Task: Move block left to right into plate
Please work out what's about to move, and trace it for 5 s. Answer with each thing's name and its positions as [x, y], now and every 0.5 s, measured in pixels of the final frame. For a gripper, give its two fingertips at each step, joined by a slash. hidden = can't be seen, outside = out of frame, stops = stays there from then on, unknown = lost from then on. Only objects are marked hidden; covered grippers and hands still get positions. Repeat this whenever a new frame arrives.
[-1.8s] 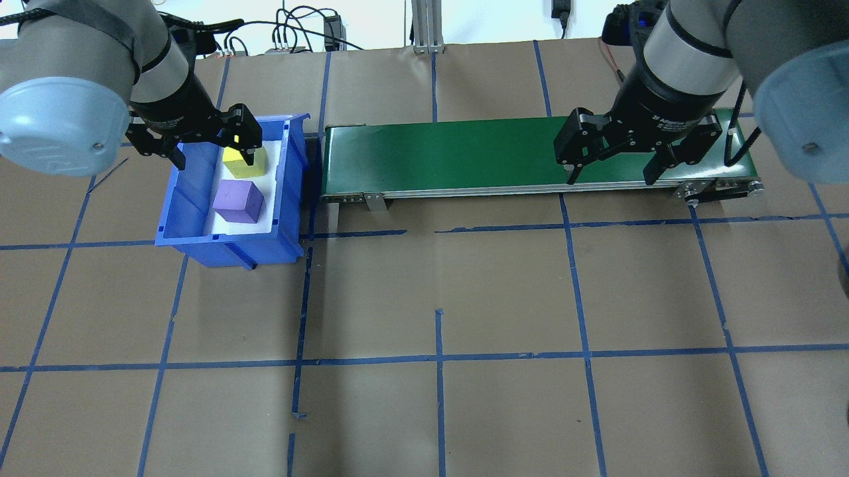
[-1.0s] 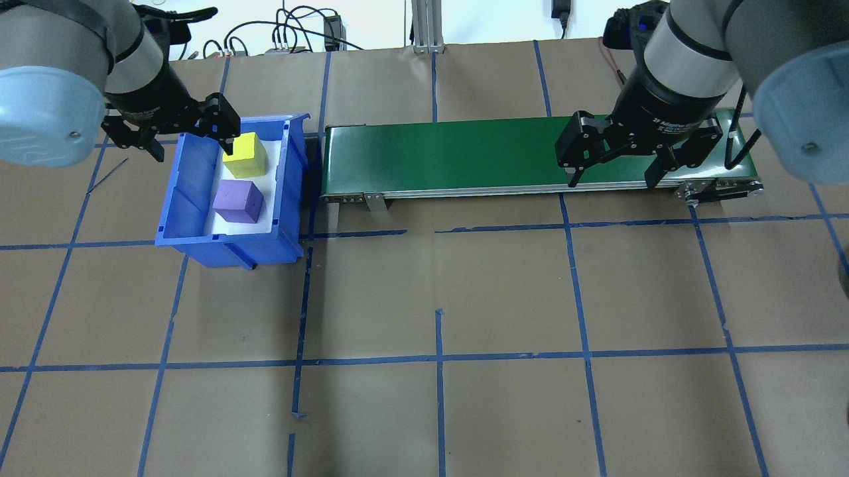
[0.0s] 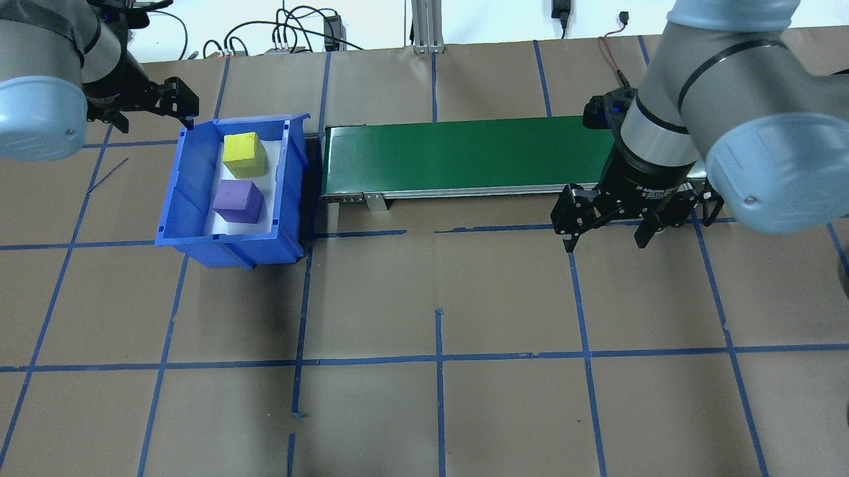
purple cube: [237, 201] [237, 201] [237, 201] [237, 201] [237, 201] [237, 201] [237, 201] [237, 201] [228, 190] [222, 146] [224, 95]
robot's left gripper: [128, 127]/[190, 125] [141, 131]/[199, 129] [167, 135]/[220, 133] [185, 139]/[235, 136] [204, 158]/[251, 155] [212, 176]/[258, 173] [216, 184]/[261, 183] [232, 207]/[260, 208] [232, 210]/[239, 211] [194, 145]/[203, 146] [227, 111]/[237, 111]
robot's right gripper: [569, 244]/[636, 241] [567, 284]/[631, 279] [572, 267]/[636, 261] [573, 252]/[639, 246] [573, 246]/[639, 240] stops

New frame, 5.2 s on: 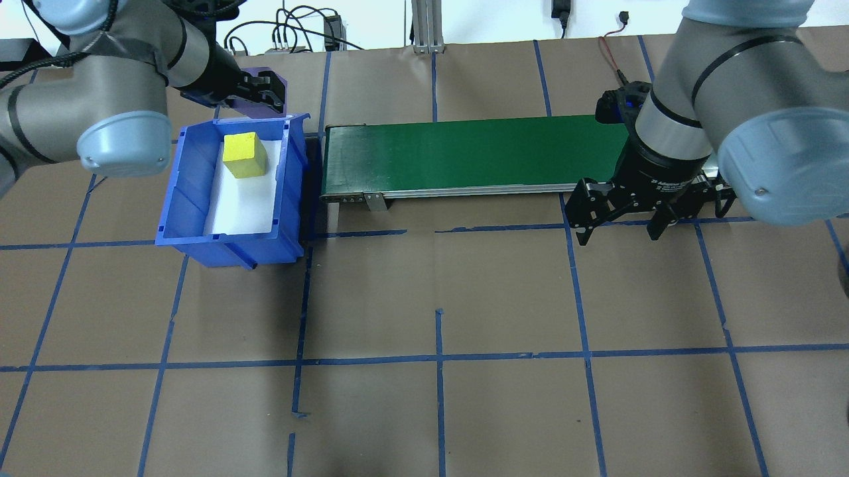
purple cube: [260, 93] [304, 108] [334, 125] [353, 137] [370, 140] [387, 140] [405, 139] [422, 139] [439, 138] [456, 137] [473, 136]
yellow cube: [244, 155] [244, 155] [244, 155] [244, 155] [244, 155] [244, 155] [244, 155] [244, 155] [244, 155] [221, 117] [266, 103]
robot's left gripper: [261, 110]/[269, 109] [309, 123]/[317, 123] [324, 139]/[351, 138] [316, 143]/[359, 140] [276, 123]/[325, 123] [212, 113]/[263, 115] [206, 116]/[254, 117] [219, 131]/[263, 131] [245, 156]/[256, 156] [221, 122]/[233, 121] [247, 91]/[260, 90]
robot's right gripper: [581, 241]/[648, 236] [583, 240]/[649, 236] [582, 239]/[648, 235] [583, 233]/[650, 229] [582, 227]/[650, 223] stops

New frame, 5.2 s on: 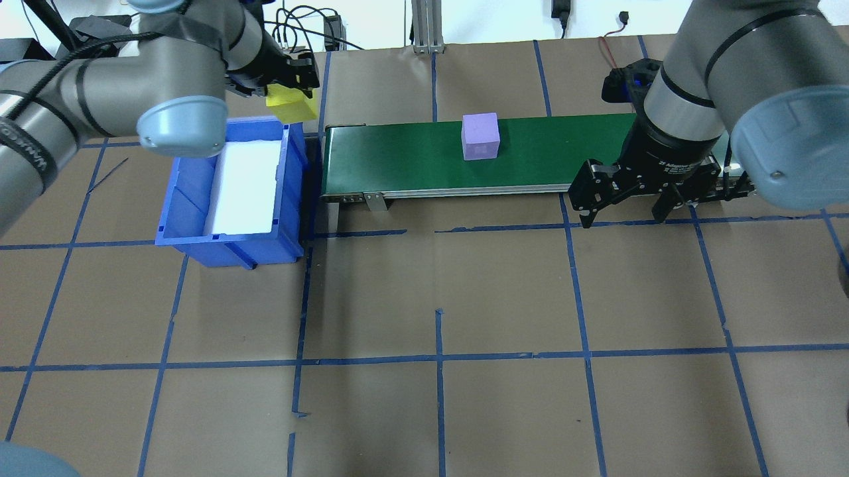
purple cube: [480, 136] [498, 135] [515, 135] [533, 135] [550, 134] [568, 133] [586, 132] [603, 131] [621, 130] [639, 130] [660, 127]
yellow cube: [291, 98] [359, 121] [380, 133] [397, 133] [414, 131] [432, 131] [448, 130] [465, 130] [483, 129] [501, 129] [519, 127]
robot's left gripper: [289, 97]/[302, 95] [341, 121]/[386, 114] [345, 126]/[392, 119] [299, 119]/[351, 115] [198, 129]/[260, 125] [187, 139]/[250, 134] stops
robot's right gripper: [585, 224]/[653, 219] [590, 222]/[658, 218] [600, 221]/[668, 218] [624, 206]/[688, 205] [638, 159]/[696, 160] [655, 136]/[709, 136] [665, 118]/[718, 116] [646, 120]/[695, 120] [631, 117]/[677, 117] [625, 111]/[670, 114] [637, 127]/[646, 127]

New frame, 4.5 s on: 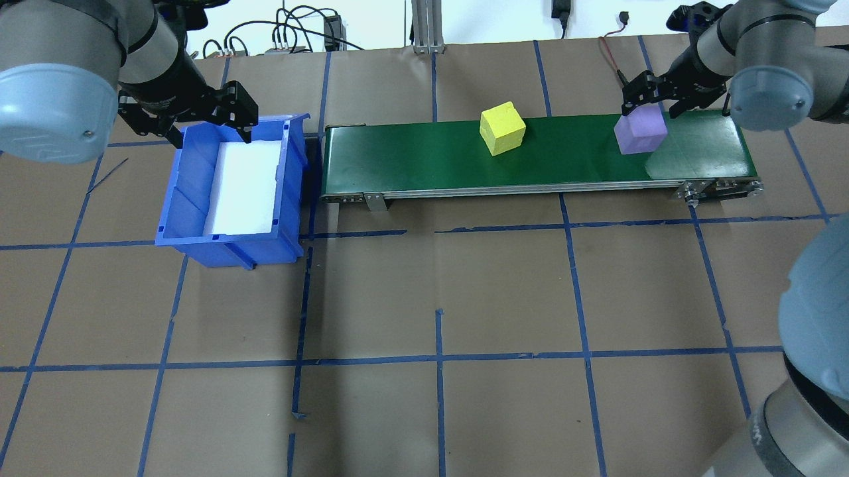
purple cube: [641, 130] [662, 127] [691, 127] [825, 154] hidden hidden hidden hidden hidden hidden hidden
yellow cube: [503, 129] [521, 127] [538, 126] [555, 126] [573, 125] [591, 125] [609, 124] [626, 123] [644, 122] [660, 122] [676, 122]
robot's right gripper: [625, 111]/[669, 114] [640, 127]/[646, 128] [681, 121]/[687, 120] [823, 146]/[833, 145] outside outside outside outside [735, 134]/[787, 138] [664, 129]/[712, 130] [662, 126]/[689, 125]

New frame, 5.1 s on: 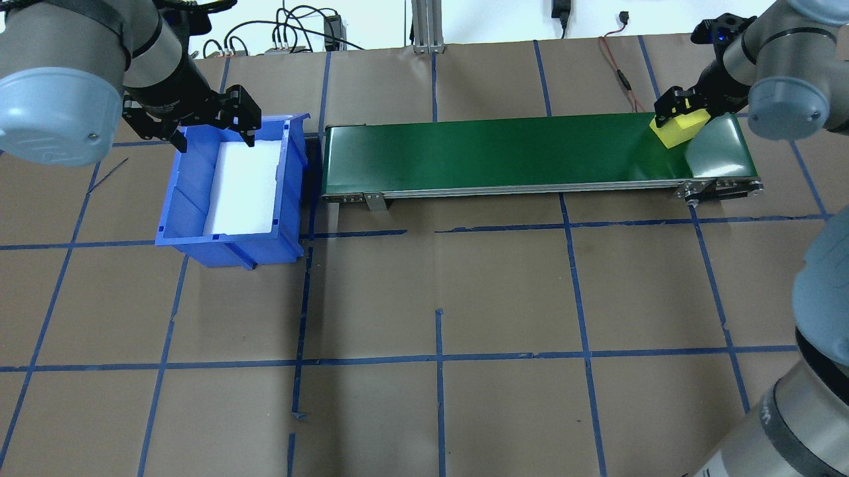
yellow cube: [679, 122] [706, 130] [768, 166] hidden hidden hidden hidden hidden hidden hidden hidden
robot's right gripper: [667, 125]/[686, 124] [688, 129]/[699, 128] [767, 174]/[781, 173] outside outside outside outside [830, 310]/outside [712, 193]/[776, 184] [609, 150]/[684, 135] [562, 147]/[638, 137]

